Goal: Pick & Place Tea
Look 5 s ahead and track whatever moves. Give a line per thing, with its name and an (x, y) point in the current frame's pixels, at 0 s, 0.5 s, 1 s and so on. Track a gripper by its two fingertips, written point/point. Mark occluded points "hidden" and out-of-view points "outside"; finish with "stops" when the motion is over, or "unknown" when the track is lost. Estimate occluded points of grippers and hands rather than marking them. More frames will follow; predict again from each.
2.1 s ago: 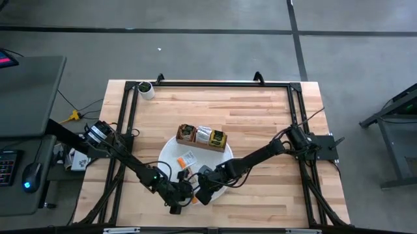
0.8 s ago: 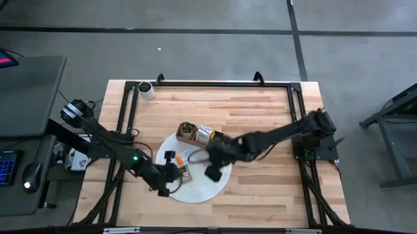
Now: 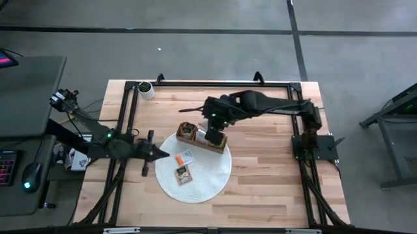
robot's left gripper: (170, 156)/(170, 156) (162, 152)/(162, 152) (160, 154)/(160, 154) (160, 153)/(160, 153) (162, 143)/(162, 148) (168, 139)/(168, 148) (182, 135)/(181, 143) (195, 138)/(193, 145) (198, 135)/(196, 143) (199, 136)/(198, 144) (199, 139)/(198, 140)
robot's right gripper: (210, 124)/(210, 124) (203, 130)/(203, 130) (201, 131)/(201, 131) (197, 129)/(197, 129) (199, 135)/(199, 135) (198, 137)/(198, 137) (199, 143)/(199, 143) stops

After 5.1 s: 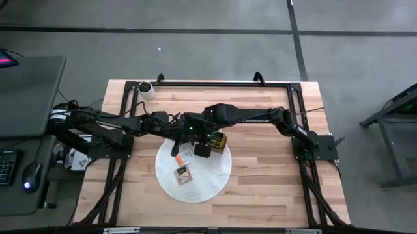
robot's left gripper: (198, 139)/(198, 140) (199, 138)/(199, 139) (195, 135)/(195, 135) (198, 133)/(198, 133) (202, 135)/(202, 135) (203, 135)/(203, 135) (203, 131)/(203, 135) (195, 146)/(195, 146) (181, 165)/(181, 165) stops
robot's right gripper: (200, 141)/(200, 141) (203, 137)/(203, 134) (216, 124)/(219, 118) (221, 139)/(224, 134) (225, 144)/(229, 139) (224, 145)/(228, 140) (224, 145)/(228, 140) (212, 149)/(215, 144) (194, 160)/(198, 156) (188, 162)/(193, 160) (191, 161)/(196, 160)

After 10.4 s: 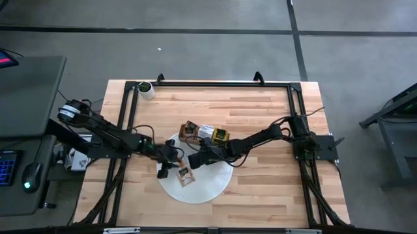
white and orange tea packet: (187, 160) hidden hidden hidden hidden hidden hidden hidden hidden hidden (205, 133)
robot's left gripper: (180, 163)/(179, 167) (181, 156)/(179, 164) (174, 143)/(173, 151) (173, 145)/(172, 152) (173, 144)/(172, 152) (172, 145)/(171, 152) (172, 145)/(171, 152) (172, 145)/(171, 153) (172, 145)/(171, 153) (171, 147)/(170, 154) (171, 150)/(170, 157)
robot's right gripper: (193, 160)/(193, 160) (191, 159)/(191, 159) (202, 141)/(202, 141) (207, 134)/(207, 134) (204, 137)/(204, 137) (207, 136)/(207, 136) (208, 131)/(208, 131) (211, 136)/(211, 136) (206, 129)/(206, 128) (201, 138)/(202, 135) (185, 160)/(186, 159)

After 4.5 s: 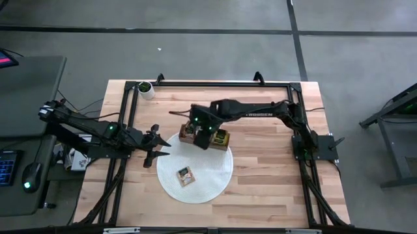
brown tea packet: (186, 176) (186, 176) hidden hidden hidden hidden (179, 181) (178, 180) (178, 177) (179, 175) (181, 170)
robot's left gripper: (171, 147)/(170, 154) (171, 150)/(170, 157) (174, 161)/(172, 167) (176, 169)/(174, 175) (176, 169)/(175, 176) (177, 172)/(177, 178) (177, 175)/(176, 181) (175, 175)/(175, 181) (175, 177)/(175, 177) (176, 177)/(176, 177) (176, 168)/(176, 168)
robot's right gripper: (201, 138)/(202, 135) (185, 160)/(186, 159) (185, 180)/(185, 180) (189, 182)/(189, 182) (190, 183)/(190, 183) (189, 187)/(189, 187) (186, 183)/(186, 183) (186, 181)/(186, 181) (184, 180)/(184, 180) (185, 176)/(185, 176) (189, 173)/(189, 173)

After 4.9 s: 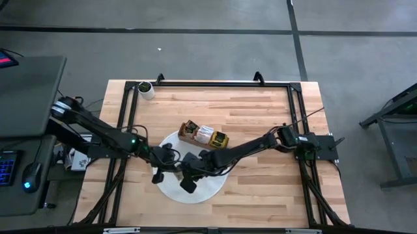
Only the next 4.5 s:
brown tea packet: (180, 173) (183, 158) (187, 143) (190, 131) hidden hidden hidden (189, 126) stops
robot's left gripper: (177, 172)/(177, 172) (175, 149)/(175, 149) (179, 131)/(179, 131) (185, 129)/(185, 129) (185, 128)/(185, 128) (186, 127)/(184, 129) (185, 120)/(180, 126) (164, 118)/(163, 121) (154, 119)/(154, 119) (164, 120)/(164, 120)
robot's right gripper: (189, 174)/(189, 174) (192, 174)/(192, 174) (205, 168)/(205, 168) (211, 165)/(211, 165) (211, 164)/(211, 164) (211, 163)/(211, 163) (216, 155)/(219, 152) (245, 130)/(247, 128) (247, 121)/(247, 120) (250, 111)/(250, 110)

